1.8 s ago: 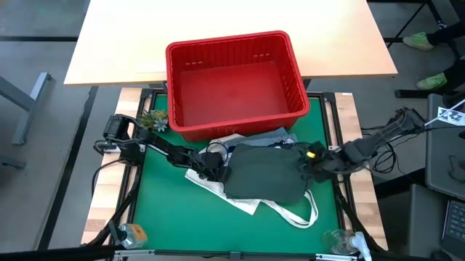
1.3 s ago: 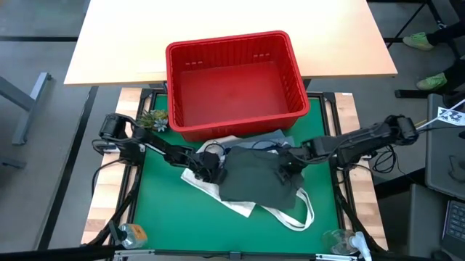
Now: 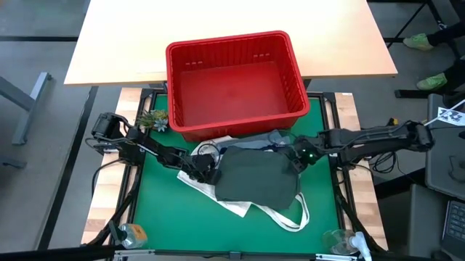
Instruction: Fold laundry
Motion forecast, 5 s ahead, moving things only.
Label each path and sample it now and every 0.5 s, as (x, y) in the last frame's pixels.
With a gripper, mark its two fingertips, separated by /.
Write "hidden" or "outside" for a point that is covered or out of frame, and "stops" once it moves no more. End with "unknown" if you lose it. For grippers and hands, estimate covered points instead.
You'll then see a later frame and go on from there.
dark green folded garment: (257, 178) (257, 178) (255, 178) (256, 179) (256, 180) (258, 180) (260, 179) (266, 177) (271, 176) (273, 176) (275, 177)
light blue folded denim garment: (254, 159) (254, 159) (253, 159) (254, 160) (255, 161) (256, 162) (259, 163) (262, 165) (265, 167) (267, 170) (268, 172)
navy and white patterned garment: (254, 171) (254, 171) (252, 172) (253, 172) (253, 173) (254, 173) (256, 173) (260, 172) (263, 172) (265, 174) (267, 175)
white printed tote bag: (230, 178) (230, 178) (228, 179) (227, 181) (226, 184) (226, 186) (226, 189) (226, 191) stops
robot's left gripper: (215, 184)/(220, 185) (215, 185)/(221, 186) (215, 185)/(220, 186) (219, 184)/(223, 185) (223, 187)/(223, 187) (230, 187)/(230, 187) (234, 182)/(234, 182) (242, 180)/(242, 179) (244, 179)/(244, 179) (246, 178)/(246, 178) (248, 179)/(248, 179)
robot's right gripper: (295, 167)/(300, 163) (292, 168)/(297, 166) (288, 169)/(293, 167) (287, 168)/(290, 167) (283, 168)/(284, 168) (277, 166)/(277, 166) (274, 163)/(274, 163) (271, 159)/(271, 159) (270, 157)/(270, 156) (270, 157)/(270, 157) (268, 162)/(268, 162)

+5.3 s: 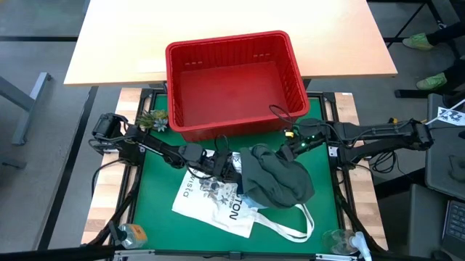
dark green folded garment: (276, 178) (275, 178) (269, 180) (261, 189) (256, 194) (255, 196) (255, 196) (255, 195) (257, 196) (259, 199) (260, 202)
light blue folded denim garment: (270, 174) (270, 173) (264, 165) (255, 168) (251, 169) (251, 170) (251, 171) (250, 170) (250, 171) (251, 173) (251, 176)
navy and white patterned garment: (268, 176) (268, 176) (262, 176) (256, 181) (252, 183) (252, 186) (251, 186) (251, 185) (252, 186) (254, 189) (254, 191)
white printed tote bag: (225, 194) (225, 194) (225, 179) (222, 179) (222, 179) (221, 180) (220, 181) (220, 180) (220, 181) (221, 184) (221, 186)
robot's left gripper: (248, 179)/(248, 178) (248, 179)/(248, 179) (241, 191)/(241, 191) (228, 202)/(228, 203) (223, 202)/(223, 203) (219, 206)/(219, 206) (219, 206)/(219, 206) (218, 206)/(219, 206) (219, 206)/(219, 206) (224, 204)/(224, 205) (231, 206)/(232, 206)
robot's right gripper: (268, 161)/(268, 161) (267, 160)/(268, 160) (273, 164)/(273, 164) (272, 171)/(272, 171) (275, 174)/(278, 170) (289, 165)/(292, 160) (279, 166)/(282, 162) (276, 159)/(280, 155) (271, 163)/(274, 160) (269, 169)/(270, 169) (270, 176)/(270, 176)

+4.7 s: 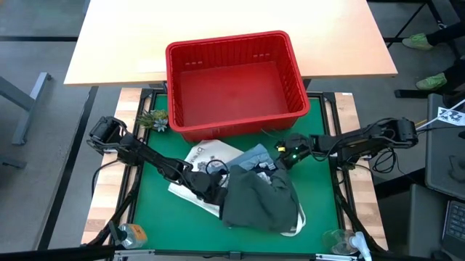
robot's left gripper: (228, 205)/(228, 205) (228, 208)/(228, 209) (220, 210)/(223, 211) (215, 212)/(218, 215) (211, 214)/(214, 217) (212, 213)/(215, 216) (212, 213)/(215, 215) (212, 212)/(215, 215) (213, 212)/(216, 214) (206, 211)/(209, 214) (207, 210)/(210, 213)
robot's right gripper: (268, 173)/(269, 172) (273, 175)/(274, 175) (275, 174)/(275, 173) (274, 171)/(276, 169) (272, 153)/(273, 150) (274, 149)/(274, 145) (274, 149)/(274, 146) (273, 146)/(273, 143) (273, 147)/(273, 144) (282, 165)/(279, 161) (281, 180)/(277, 173)

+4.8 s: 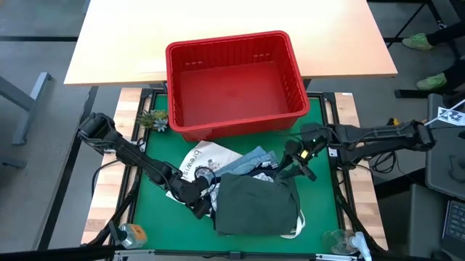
dark green folded garment: (256, 204) (256, 204) (257, 203) (255, 193) (253, 185) (251, 181) (251, 183) (251, 183) (250, 183) (248, 183) (245, 187)
light blue folded denim garment: (249, 177) (249, 177) (249, 176) (243, 171) (239, 168) (238, 167) (238, 168) (237, 169) stops
navy and white patterned garment: (250, 193) (250, 193) (250, 193) (248, 187) (246, 182) (245, 180) (245, 181) (244, 181) (243, 181) stops
robot's left gripper: (206, 210)/(209, 214) (208, 209)/(211, 212) (209, 208)/(212, 211) (210, 203)/(212, 207) (223, 184)/(224, 188) (224, 197)/(226, 202) (221, 205)/(223, 210) (220, 206)/(223, 210) (221, 206)/(223, 211) (217, 214)/(218, 219) (205, 216)/(208, 220)
robot's right gripper: (281, 179)/(277, 172) (283, 188)/(278, 180) (271, 182)/(269, 176) (259, 155)/(259, 154) (253, 153)/(253, 152) (244, 140)/(244, 140) (244, 144)/(244, 143) (249, 142)/(251, 130) (270, 145)/(272, 133) (284, 146)/(289, 135) (273, 154)/(277, 144)

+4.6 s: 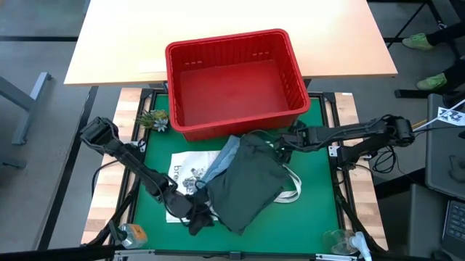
dark green folded garment: (248, 183) (245, 188) (242, 191) stops
robot's left gripper: (214, 219)/(215, 224) (205, 208)/(208, 212) (200, 189)/(204, 193) (195, 200)/(199, 205) (195, 209)/(198, 213) (197, 210)/(202, 212) (201, 205)/(206, 205) (202, 203)/(207, 204) (198, 198)/(203, 198) (185, 199)/(190, 199) (196, 204)/(201, 204)
robot's right gripper: (281, 145)/(286, 134) (272, 160)/(275, 150) (278, 183)/(278, 174) (285, 171)/(289, 163) (281, 175)/(284, 168) (278, 170)/(283, 164) (268, 165)/(274, 159) (265, 170)/(269, 164) (267, 170)/(268, 168) stops

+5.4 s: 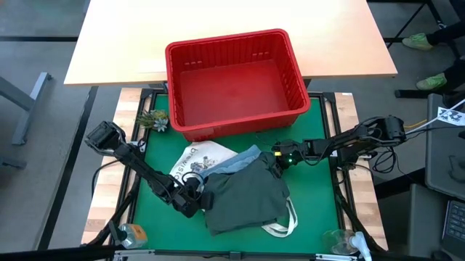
dark green folded garment: (246, 194) (248, 193) (250, 194) (253, 198) (255, 202) (256, 204) (256, 206) (256, 209) (256, 212) stops
light blue folded denim garment: (238, 176) (239, 176) (241, 176) (244, 179) (246, 183) (247, 184) (248, 186) (249, 190) (249, 193) stops
navy and white patterned garment: (242, 188) (243, 188) (245, 188) (248, 192) (251, 196) (251, 198) (251, 200) (252, 203) (252, 205) stops
robot's left gripper: (206, 203)/(211, 204) (211, 203)/(216, 202) (213, 200)/(218, 200) (218, 205)/(219, 205) (221, 208)/(221, 207) stops
robot's right gripper: (267, 170)/(268, 170) (267, 171)/(268, 170) (267, 171)/(267, 171) (265, 176)/(266, 176) (267, 180)/(267, 180) (273, 179)/(274, 179) (279, 187)/(284, 185) (293, 195)/(297, 192) (295, 205)/(298, 201) (303, 193)/(307, 189) (298, 200)/(302, 196)

